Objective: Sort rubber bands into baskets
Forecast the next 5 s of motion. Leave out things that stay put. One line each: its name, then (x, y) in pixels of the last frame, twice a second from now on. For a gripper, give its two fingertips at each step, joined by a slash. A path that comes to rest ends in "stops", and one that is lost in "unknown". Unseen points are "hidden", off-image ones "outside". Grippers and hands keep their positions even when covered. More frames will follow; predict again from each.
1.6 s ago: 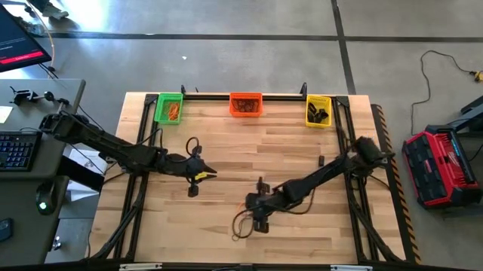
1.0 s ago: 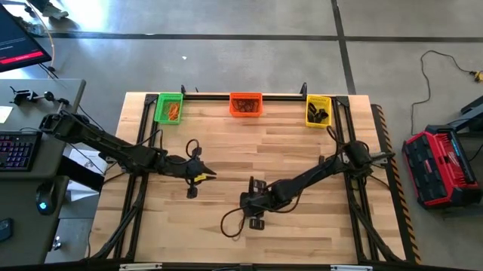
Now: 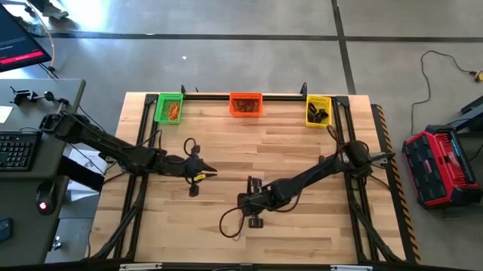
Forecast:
robot's left gripper: (217, 172)/(217, 174) (216, 172)/(216, 172) (216, 172)/(216, 172) (216, 170)/(216, 170) (217, 165)/(217, 165) (218, 164)/(218, 164) (221, 164)/(221, 164) (236, 194)/(236, 194) (239, 211)/(238, 211) stops
robot's right gripper: (245, 205)/(245, 205) (242, 173)/(242, 173) (239, 129)/(239, 129) (246, 92)/(246, 92) (251, 92)/(251, 92) (254, 100)/(258, 94) (263, 113)/(264, 112) (270, 136)/(270, 136) (268, 147)/(268, 147) (268, 151)/(268, 151) (268, 151)/(268, 151)

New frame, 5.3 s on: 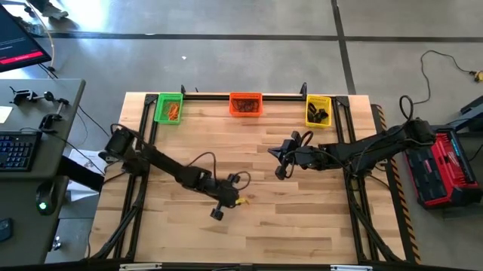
orange rubber band: (244, 201) (227, 158) hidden hidden hidden hidden hidden (173, 110) stops
robot's left gripper: (241, 204)/(241, 204) (229, 155)/(229, 155) (187, 118)/(187, 118) (168, 104)/(168, 104) (172, 106)/(174, 108) (178, 104)/(184, 108) (202, 113)/(206, 118) (214, 135)/(215, 141) (214, 140)/(215, 146) stops
robot's right gripper: (268, 151)/(268, 151) (268, 151)/(268, 151) (268, 151)/(268, 151) (268, 151)/(268, 151) (269, 151)/(269, 151) (272, 152)/(272, 152) (282, 156)/(282, 155) (302, 161)/(306, 158) (315, 161)/(321, 160) (318, 164)/(324, 163) (312, 155)/(312, 155)

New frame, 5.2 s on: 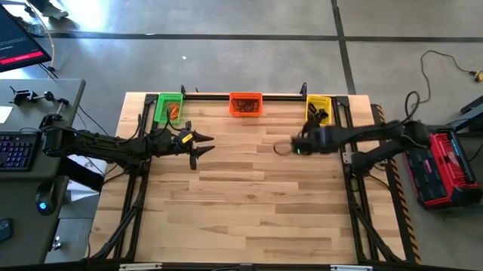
robot's left gripper: (214, 140)/(215, 146) (214, 139)/(215, 146) (214, 139)/(215, 146) (214, 139)/(215, 146) (214, 138)/(215, 143) (215, 141)/(215, 141) (212, 138)/(212, 138) (204, 134)/(204, 135) (191, 132)/(191, 132) (187, 132)/(187, 132) (190, 141)/(190, 141)
robot's right gripper: (314, 139)/(314, 139) (317, 108)/(317, 108) (317, 105)/(317, 105) (315, 106)/(320, 106) (299, 106)/(301, 105) (274, 130)/(274, 130) (282, 143)/(282, 143) (297, 147)/(297, 147) (304, 148)/(304, 148) (305, 144)/(305, 144) (305, 142)/(305, 142)

